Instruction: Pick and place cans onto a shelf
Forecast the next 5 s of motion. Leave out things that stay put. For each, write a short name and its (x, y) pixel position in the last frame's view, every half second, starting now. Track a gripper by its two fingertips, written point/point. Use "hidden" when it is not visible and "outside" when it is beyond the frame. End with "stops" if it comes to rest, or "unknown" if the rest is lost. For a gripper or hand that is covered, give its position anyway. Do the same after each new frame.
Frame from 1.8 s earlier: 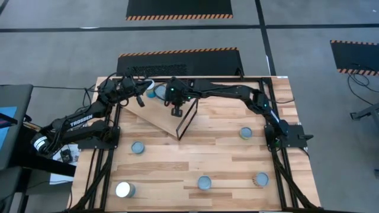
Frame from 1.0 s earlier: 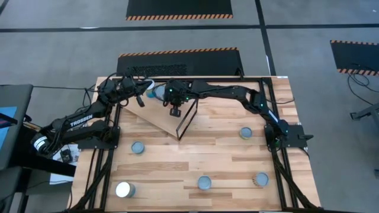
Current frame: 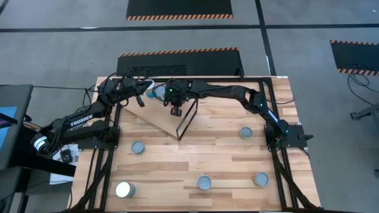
robot's left gripper: (152, 82)/(152, 82) (152, 82)/(152, 82) (153, 85)/(153, 85) (162, 102)/(162, 102) (158, 122)/(158, 122) (145, 136)/(146, 138) (142, 143)/(144, 147) (142, 143)/(144, 147) (141, 144)/(143, 148) (140, 146)/(141, 151) (138, 150)/(139, 153)
robot's right gripper: (171, 102)/(171, 100) (168, 103)/(169, 98) (182, 100)/(182, 99) (208, 98)/(208, 98) (220, 90)/(220, 90) (226, 79)/(226, 79) stops

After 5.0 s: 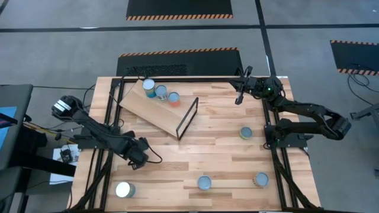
robot's left gripper: (138, 150)/(139, 153) (152, 140)/(152, 140) (169, 118)/(169, 118) (173, 120)/(173, 120) (174, 120)/(174, 120) (175, 118)/(175, 120) (167, 120)/(167, 120) (168, 123)/(168, 123) (172, 120)/(172, 120) stops

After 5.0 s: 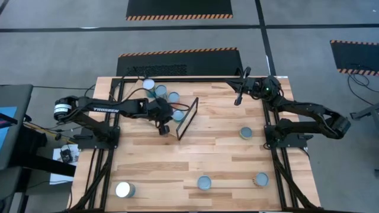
short green can: (178, 116) (180, 114) (182, 112) (183, 110) stops
robot's left gripper: (172, 119)/(172, 119) (176, 120)/(176, 120) (179, 114)/(179, 114) (182, 116)/(182, 116) (183, 114)/(183, 114) (183, 112)/(183, 112) (180, 105)/(180, 105) (171, 114)/(171, 114) (167, 114)/(167, 114) stops
robot's right gripper: (225, 80)/(225, 80) (225, 80)/(225, 80) (225, 80)/(225, 80) (225, 80)/(225, 80) (225, 80)/(225, 80) (225, 80)/(225, 80) (224, 81)/(224, 81) (218, 92)/(218, 92) (213, 120)/(213, 120) (210, 145)/(210, 142) (206, 172)/(205, 163)

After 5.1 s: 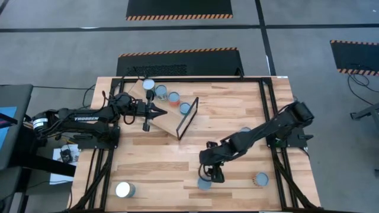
teal and pink can: (204, 183) (204, 183) (204, 183) (204, 183) (204, 183) (205, 183) (205, 183) (207, 189) (207, 192) (207, 193) (187, 166)
robot's right gripper: (206, 175)/(205, 165) (203, 180)/(201, 172) (202, 180)/(201, 175) (202, 181)/(201, 175) (204, 181)/(203, 176) (206, 181)/(204, 176) (204, 176)/(203, 171) (205, 178)/(204, 173) (207, 188)/(206, 180) (205, 189)/(205, 184) (188, 161)/(188, 160)

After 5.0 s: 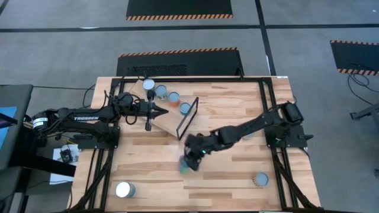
teal and pink can: (185, 164) (177, 161) (175, 159) (174, 159) (174, 159) (174, 159) (174, 159) (170, 147) (164, 129) (157, 111) (155, 105)
robot's left gripper: (168, 112)/(168, 112) (168, 111)/(168, 111) (168, 112)/(168, 112) (169, 115)/(169, 115) (168, 131)/(168, 131) (167, 150)/(167, 151) (175, 161)/(174, 165) (172, 160)/(171, 162) (167, 151)/(167, 151) (157, 108)/(157, 108) (156, 106)/(156, 106)
robot's right gripper: (185, 159)/(186, 158) (176, 153)/(177, 152) (172, 154)/(174, 149) (188, 156)/(188, 154) (199, 132)/(199, 131) (205, 109)/(205, 108) stops

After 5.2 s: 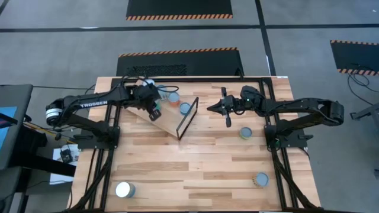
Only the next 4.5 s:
robot's left gripper: (155, 104)/(155, 105) (155, 104)/(155, 104) (155, 103)/(155, 103) (157, 104)/(157, 104) (157, 104)/(157, 105) (156, 102)/(157, 104) (161, 108)/(161, 109) (166, 130)/(166, 130) stops
robot's right gripper: (207, 109)/(207, 108) (207, 109)/(207, 108) (207, 109)/(207, 108) (207, 109)/(207, 108) (207, 109)/(207, 108) (207, 109)/(207, 108) (206, 115)/(206, 115) (223, 146)/(223, 145) (255, 177)/(257, 174) (256, 183)/(261, 177)

